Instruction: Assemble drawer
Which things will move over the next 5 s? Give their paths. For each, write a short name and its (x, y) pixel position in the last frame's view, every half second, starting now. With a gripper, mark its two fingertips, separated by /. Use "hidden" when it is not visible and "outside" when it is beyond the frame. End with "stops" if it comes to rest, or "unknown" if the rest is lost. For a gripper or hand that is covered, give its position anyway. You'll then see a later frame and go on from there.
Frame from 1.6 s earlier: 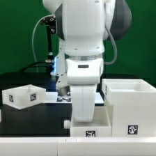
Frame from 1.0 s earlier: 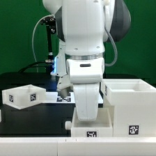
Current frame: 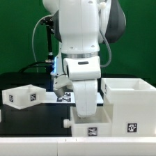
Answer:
white drawer with knob: (90, 123) (95, 124) (100, 124) (101, 124) (101, 124) (101, 124) (101, 124) (117, 123) (121, 123) (119, 123) (117, 123)
gripper: (83, 118)/(83, 117) (85, 118)/(84, 118) (93, 119)/(92, 118) (92, 121)/(91, 117) (80, 109)/(77, 98) (56, 118)/(55, 106) (74, 124)/(72, 110) (97, 125)/(94, 111) (100, 125)/(98, 111) (99, 125)/(98, 111) (67, 125)/(67, 112)

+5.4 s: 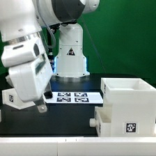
white drawer with knob: (24, 97) (24, 97) (24, 97) (24, 97) (24, 97) (24, 97) (24, 97) (24, 97) (24, 97) (22, 98) (29, 97)
gripper: (42, 108)/(47, 98) (39, 105)/(46, 96) (18, 88)/(29, 83) (13, 88)/(27, 84) (3, 87)/(18, 84) (20, 84)/(38, 83) (25, 86)/(42, 84) (25, 95)/(42, 91) (22, 98)/(39, 94) (30, 96)/(32, 95) (41, 89)/(41, 89)

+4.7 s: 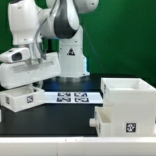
white drawer with knob: (22, 98) (33, 97) (44, 95) (59, 97) (78, 99) (82, 103) (87, 107) (91, 107) stops
gripper: (35, 95)/(36, 95) (41, 89)/(42, 89) (56, 91)/(57, 91) (64, 93)/(64, 93) (81, 95)/(81, 94) (83, 99)/(83, 98) (84, 102)/(84, 102) (89, 101)/(89, 101) (88, 101)/(88, 101) (86, 101)/(86, 101) (88, 102)/(88, 101)

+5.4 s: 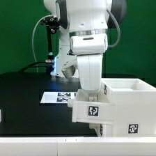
white drawer with knob: (93, 107) (92, 107) (92, 108) (91, 108) (91, 108) (91, 108) (91, 107) (92, 107) (92, 107) (92, 106) (97, 106)
gripper: (92, 101)/(92, 101) (89, 101)/(89, 101) (85, 102)/(84, 101) (85, 102)/(85, 102) (87, 101)/(87, 101) (86, 102)/(86, 101) (86, 102)/(85, 101) (85, 101)/(85, 101) (85, 100)/(85, 99) (85, 100)/(85, 100) (95, 101)/(95, 100)

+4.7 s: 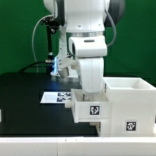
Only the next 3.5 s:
white drawer with knob: (92, 106) (100, 106) (98, 105) (97, 106) (97, 106) (97, 106) (97, 106) (120, 104)
gripper: (87, 100)/(87, 100) (96, 100)/(96, 99) (95, 100)/(95, 99) (95, 86)/(93, 80) (78, 88)/(76, 81) (59, 100)/(60, 92) (67, 110)/(69, 99) (96, 111)/(96, 100)

